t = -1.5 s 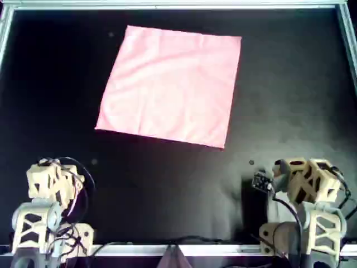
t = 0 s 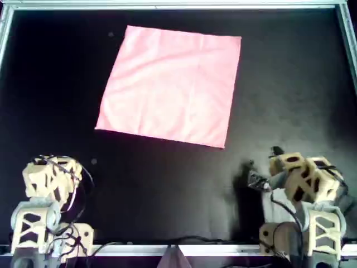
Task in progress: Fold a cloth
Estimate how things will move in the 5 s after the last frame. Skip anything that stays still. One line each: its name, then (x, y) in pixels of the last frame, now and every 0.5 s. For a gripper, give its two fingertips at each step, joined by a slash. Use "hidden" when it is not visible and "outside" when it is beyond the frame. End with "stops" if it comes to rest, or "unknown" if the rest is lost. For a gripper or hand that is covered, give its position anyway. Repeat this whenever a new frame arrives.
left gripper: (70, 163)/(74, 163) (77, 155)/(81, 155) (84, 146)/(88, 147) (90, 139)/(95, 140) (93, 135)/(99, 138) (97, 128)/(102, 134) (98, 125)/(104, 131) (100, 124)/(105, 130) (103, 122)/(107, 127) (106, 123)/(108, 125) (112, 123)/(114, 125)
right gripper: (277, 147)/(273, 149) (258, 147)/(254, 150) (239, 147)/(234, 151) (224, 145)/(218, 152) (222, 139)/(215, 147) (220, 135)/(213, 144) (218, 132)/(211, 141) (217, 132)/(211, 140) (216, 132)/(211, 138) (215, 133)/(213, 136) (215, 133)/(213, 136)

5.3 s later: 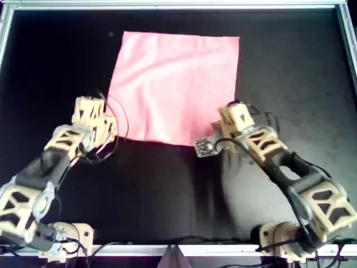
pink cloth: (173, 90) (178, 97) (178, 101) (177, 101) (177, 92) (177, 82) (177, 76) (178, 73) stops
left gripper: (112, 130)/(114, 132) (111, 140)/(113, 141) (115, 147)/(117, 148) (116, 145)/(119, 147) (121, 116)/(123, 118) (123, 84)/(125, 85) (121, 70)/(123, 72) (119, 68)/(121, 69) (119, 68)/(122, 69) (120, 68)/(123, 70) (118, 47)/(120, 49)
right gripper: (220, 135)/(218, 137) (232, 142)/(230, 144) (234, 141)/(231, 143) (236, 137)/(234, 140) (235, 109)/(232, 111) (233, 76)/(231, 78) (229, 61)/(227, 63) (232, 56)/(230, 58) (234, 54)/(232, 57) (233, 54)/(229, 56) (232, 46)/(228, 49)

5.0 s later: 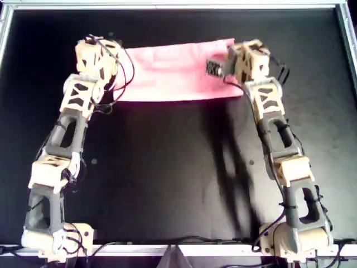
left gripper: (118, 47)/(120, 49) (120, 44)/(124, 46) (115, 38)/(124, 47) (93, 45)/(107, 57) (50, 88)/(63, 99) (46, 128)/(55, 135) (77, 132)/(82, 133) (83, 140)/(87, 141) (95, 129)/(99, 132) (108, 115)/(113, 119) (118, 101)/(124, 107)
right gripper: (232, 46)/(228, 49) (242, 27)/(237, 31) (242, 40)/(235, 43) (259, 45)/(249, 50) (293, 71)/(282, 75) (302, 117)/(296, 119) (287, 133)/(282, 134) (282, 136)/(278, 137) (280, 129)/(274, 131) (262, 110)/(255, 114) (247, 94)/(238, 99)

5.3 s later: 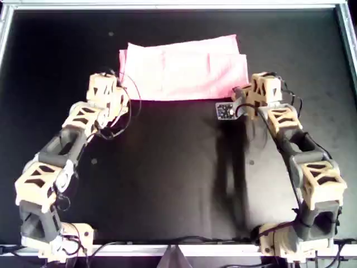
pink cloth: (184, 71) (184, 71) (184, 71) (184, 71) (184, 72) (180, 85) (178, 101) (178, 120) (177, 125) stops
left gripper: (120, 93)/(127, 100) (124, 89)/(129, 96) (126, 89)/(129, 93) (127, 90)/(129, 92) (126, 90)/(128, 93) (120, 102)/(123, 104) (117, 119)/(119, 121) (119, 142)/(121, 145) (117, 145)/(120, 149) (107, 142)/(114, 151) (99, 138)/(105, 142)
right gripper: (243, 88)/(234, 94) (241, 85)/(235, 91) (240, 86)/(236, 89) (239, 86)/(237, 88) (239, 87)/(237, 89) (237, 97)/(234, 100) (237, 112)/(235, 115) (236, 135)/(234, 137) (234, 140)/(231, 143) (239, 136)/(233, 140) (246, 142)/(242, 145)

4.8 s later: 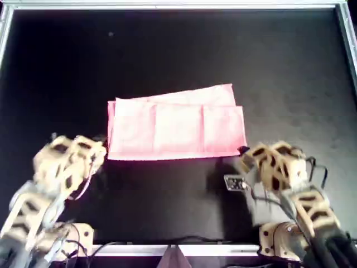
pink cloth: (177, 126) (177, 126) (177, 126) (177, 126) (177, 126) (177, 126) (178, 127) (177, 125) (172, 121) (161, 119) (147, 121)
left gripper: (100, 137)/(107, 142) (97, 140)/(102, 143) (74, 141)/(78, 142) (75, 144)/(78, 145) (76, 147)/(79, 148) (76, 148)/(79, 149) (76, 148)/(79, 149) (76, 148)/(79, 149) (76, 148)/(79, 149) (77, 149)/(81, 150) (78, 150)/(81, 151)
right gripper: (243, 146)/(238, 150) (252, 136)/(247, 139) (252, 138)/(247, 141) (247, 139)/(242, 143) (242, 140)/(236, 146) (240, 138)/(234, 145) (238, 142)/(236, 144) (238, 136)/(235, 138) (220, 116)/(217, 118) (183, 110)/(181, 113) (140, 119)/(138, 122)

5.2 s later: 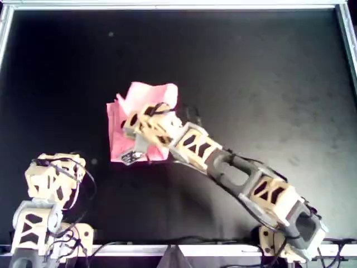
left gripper: (78, 150)/(81, 151) (78, 150)/(81, 151) (78, 150)/(81, 151) (78, 150)/(81, 151) (78, 150)/(81, 151) (78, 150)/(81, 151) (78, 150)/(81, 151) (75, 153)/(78, 154) (70, 161)/(73, 162) (71, 171)/(74, 171) (71, 174)/(75, 174)
right gripper: (124, 125)/(122, 127) (126, 150)/(124, 152) (122, 144)/(119, 149) (132, 132)/(128, 138) (176, 125)/(171, 131) (251, 130)/(246, 135) (286, 137)/(281, 139) (282, 140)/(278, 142) (284, 146)/(280, 148) (279, 160)/(276, 162) (277, 164)/(275, 166)

